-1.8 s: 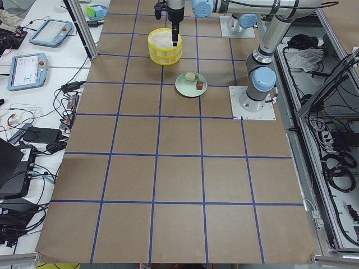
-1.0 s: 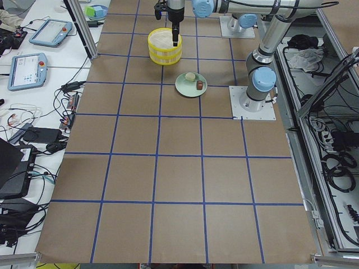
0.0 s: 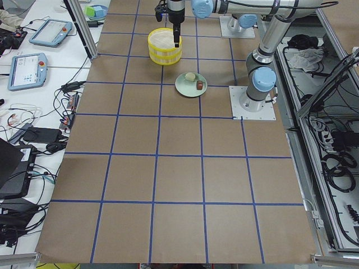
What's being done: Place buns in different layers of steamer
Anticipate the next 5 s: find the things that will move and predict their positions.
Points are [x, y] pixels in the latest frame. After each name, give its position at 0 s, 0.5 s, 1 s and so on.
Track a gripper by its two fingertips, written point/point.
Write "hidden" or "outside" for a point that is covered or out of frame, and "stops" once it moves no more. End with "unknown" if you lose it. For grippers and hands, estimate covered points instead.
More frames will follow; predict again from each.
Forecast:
yellow steamer layer: [165, 42] [165, 42] [165, 42] [165, 42] [165, 41] [168, 30] [171, 18] [175, 9] [179, 1] stops
robot's left gripper: [177, 47]/[177, 37] [183, 57]/[184, 46] [186, 64]/[188, 53] [190, 71]/[192, 60] [189, 77]/[191, 66] [190, 80]/[191, 70] [190, 82]/[191, 72] [189, 79]/[189, 75] [184, 74]/[184, 74] [176, 64]/[176, 63] [166, 53]/[166, 53]
robot's right gripper: outside outside [165, 12]/[165, 5] [164, 30]/[165, 23] [166, 34]/[166, 29] [168, 28]/[168, 28] [172, 13]/[172, 12] outside outside stops

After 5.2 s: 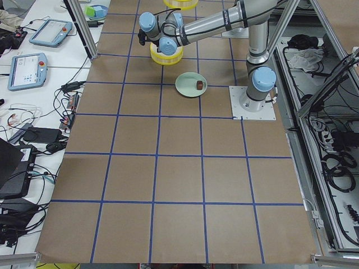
yellow steamer layer: [181, 0] [181, 0] [180, 0] [180, 0] [179, 1] [171, 18] [167, 30] [166, 35] [166, 40] stops
robot's left gripper: [163, 48]/[163, 47] [160, 44]/[160, 44] [161, 44]/[161, 44] [162, 46]/[161, 39] [161, 55]/[160, 42] [162, 66]/[161, 54] [172, 74]/[171, 62] [185, 81]/[185, 70] [191, 84]/[191, 73] [193, 86]/[193, 75] [195, 88]/[195, 76]
robot's right gripper: outside outside outside outside outside [169, 5]/[169, 4] [165, 26]/[165, 25] [166, 30]/[166, 29] stops

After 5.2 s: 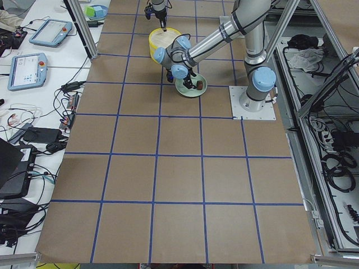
brown bun: [200, 85] [200, 85] [197, 84] [193, 81] [186, 74] [176, 60] [166, 46] [159, 35] stops
robot's left gripper: [196, 88]/[196, 77] [198, 88]/[198, 78] [199, 87]/[199, 80] [196, 83]/[196, 82] [185, 77]/[186, 76] [175, 62]/[175, 62] [163, 43]/[163, 42] [160, 33]/[160, 32] [164, 33]/[164, 28] [160, 39]/[160, 26] [162, 50]/[161, 39]
robot's right gripper: [166, 31]/[166, 31] [165, 31]/[165, 24] [166, 12]/[167, 3] outside outside outside outside outside outside stops

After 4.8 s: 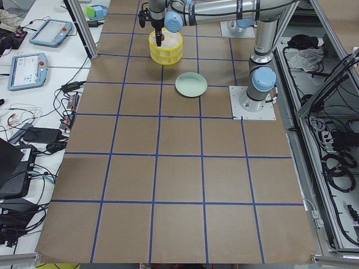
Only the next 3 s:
robot's left gripper: [159, 46]/[159, 34] [167, 53]/[166, 43] [173, 47]/[171, 37] [176, 41]/[175, 31] stops

